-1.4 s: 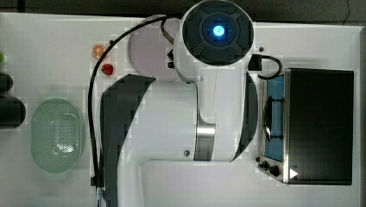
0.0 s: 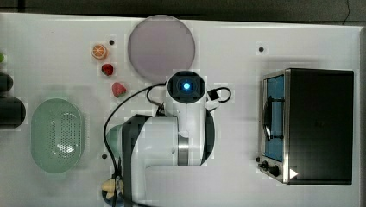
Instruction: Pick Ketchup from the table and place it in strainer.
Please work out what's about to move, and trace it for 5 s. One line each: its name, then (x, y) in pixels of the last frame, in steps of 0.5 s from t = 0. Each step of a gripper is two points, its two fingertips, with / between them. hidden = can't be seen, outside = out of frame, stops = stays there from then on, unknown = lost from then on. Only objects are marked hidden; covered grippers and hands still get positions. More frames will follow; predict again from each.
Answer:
red ketchup bottle: hidden hidden (170, 117) (170, 117) (151, 114) (124, 108) (96, 103) (79, 113) (66, 129) (62, 140) (64, 140)
gripper: (194, 129)/(168, 120) (190, 117)/(164, 117) (190, 120)/(166, 123) (190, 124)/(168, 127) (188, 123)/(172, 125) (187, 112)/(165, 116) (121, 103)/(96, 106) (66, 140)/(44, 143) (61, 144)/(40, 146) (68, 145)/(40, 146) (68, 135)/(39, 134)

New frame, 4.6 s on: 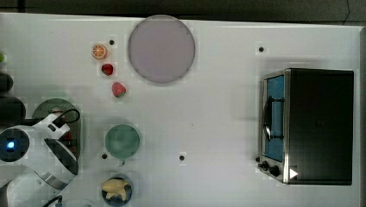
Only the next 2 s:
gripper: (68, 144)/(40, 145) (69, 134)/(39, 132) (102, 122)/(69, 108) (194, 112)/(169, 83) (234, 126)/(214, 93)

